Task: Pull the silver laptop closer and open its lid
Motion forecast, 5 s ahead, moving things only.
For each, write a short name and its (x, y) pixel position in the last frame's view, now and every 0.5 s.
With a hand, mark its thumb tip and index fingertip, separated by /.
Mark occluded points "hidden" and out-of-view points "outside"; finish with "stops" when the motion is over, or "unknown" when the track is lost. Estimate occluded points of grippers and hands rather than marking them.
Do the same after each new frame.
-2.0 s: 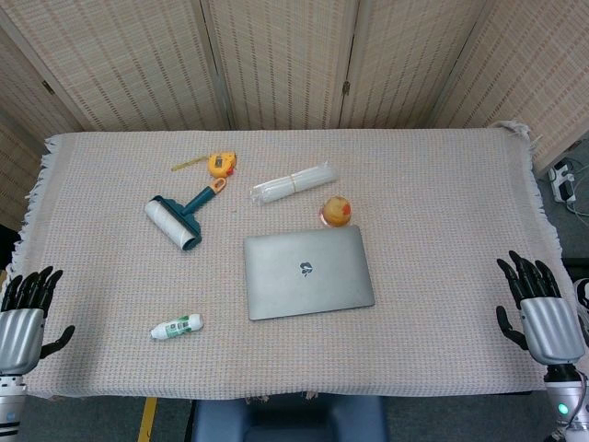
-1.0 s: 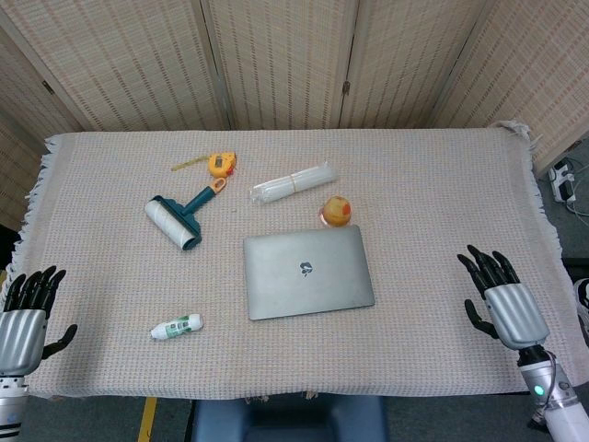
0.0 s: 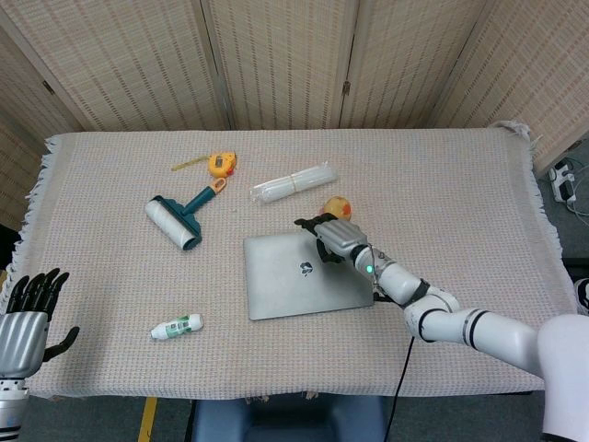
silver laptop: (308, 273) (308, 273) (307, 281) (318, 299) (318, 303) (317, 312) (317, 312) (317, 312) (317, 312) (316, 309) (311, 299)
left robot hand: (77, 328)/(68, 274) (75, 329)/(65, 274) (78, 329)/(69, 274) (83, 331)/(75, 276) (84, 331)/(76, 277) (85, 332)/(77, 278) (87, 332)/(79, 278) (92, 333)/(86, 279) (90, 335)/(83, 280) (88, 336)/(81, 282) (91, 337)/(85, 284)
right robot hand: (318, 240)/(294, 222) (297, 245)/(278, 227) (297, 253)/(277, 237) (313, 265)/(291, 250) (331, 268)/(311, 251) (341, 279)/(318, 262) (339, 310)/(309, 272) (337, 355)/(298, 318) (332, 359)/(292, 324) (326, 356)/(286, 322) (317, 344)/(282, 320)

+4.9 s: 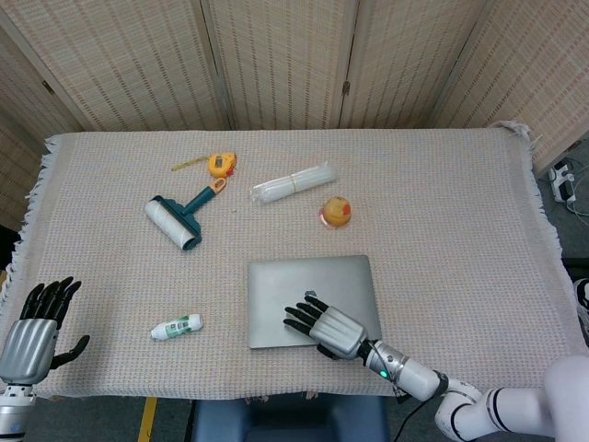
silver laptop: (312, 301) (308, 293) (305, 286) (304, 285) (303, 282) (303, 280) (303, 279) (301, 275) (301, 274) stops
left robot hand: (87, 336)/(80, 282) (108, 341)/(107, 291) (140, 360)/(150, 328) (184, 355)/(208, 320) (215, 348)/(241, 319) (231, 345)/(258, 317) (239, 342)/(266, 315) stops
right robot hand: (318, 346)/(283, 320) (313, 334)/(277, 316) (309, 327)/(271, 305) (308, 321)/(270, 299) (307, 318)/(269, 296) (307, 316)/(269, 294) (307, 314)/(270, 293) (307, 312)/(271, 289) (308, 307)/(271, 279) (311, 279)/(274, 248) (314, 246)/(281, 214)

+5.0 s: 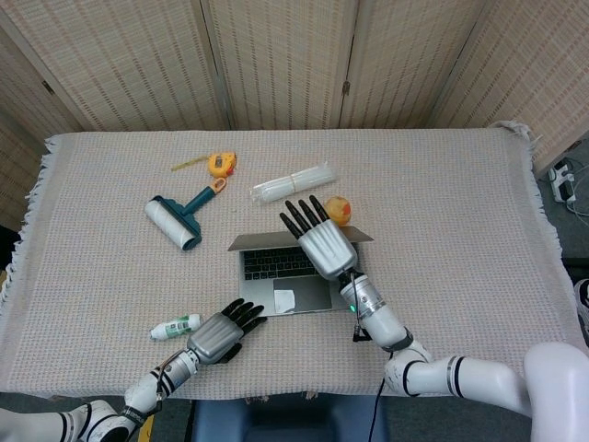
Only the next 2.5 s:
silver laptop: (301, 270) (299, 261) (298, 250) (297, 246) stops
left robot hand: (240, 344)/(267, 319) (240, 345)/(267, 320) (241, 345)/(268, 320) (241, 346)/(268, 320) (224, 329)/(248, 298) (154, 299)/(167, 260)
right robot hand: (314, 246)/(281, 214) (315, 213)/(288, 180) (319, 190)/(296, 158) (321, 180)/(300, 145) (345, 199)/(324, 159) (421, 249)/(406, 206)

